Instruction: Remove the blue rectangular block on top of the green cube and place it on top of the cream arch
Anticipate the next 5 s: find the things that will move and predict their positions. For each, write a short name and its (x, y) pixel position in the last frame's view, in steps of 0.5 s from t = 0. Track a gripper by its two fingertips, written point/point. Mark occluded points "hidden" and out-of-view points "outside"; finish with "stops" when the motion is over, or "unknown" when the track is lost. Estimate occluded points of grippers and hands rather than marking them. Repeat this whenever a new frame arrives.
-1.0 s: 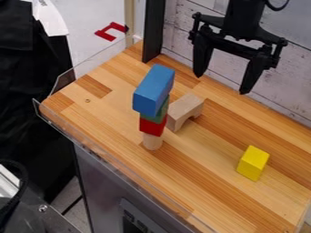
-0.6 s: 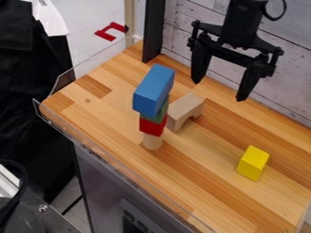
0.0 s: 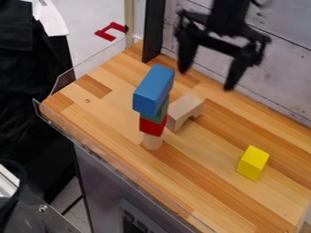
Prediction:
blue rectangular block: (154, 90) (154, 90) (154, 90) (154, 90) (154, 79) (160, 51) (186, 42) (193, 55) (190, 71) (184, 86) (182, 94)
black robot gripper: (182, 72)/(227, 89) (150, 64)/(197, 79) (135, 74)/(179, 86) (134, 84)/(174, 95) (142, 78)/(172, 85) (148, 51)/(180, 57) (178, 42)/(205, 49) (185, 54)/(210, 62) (183, 69)/(206, 78) (178, 85)/(200, 93) (175, 92)/(197, 101)

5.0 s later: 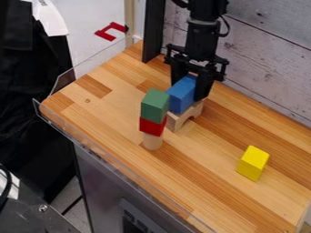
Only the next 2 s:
black robot gripper: (175, 92)/(197, 101) (171, 89)/(201, 100) (172, 59)/(206, 70) (162, 37)/(199, 49) (143, 43)/(180, 54)

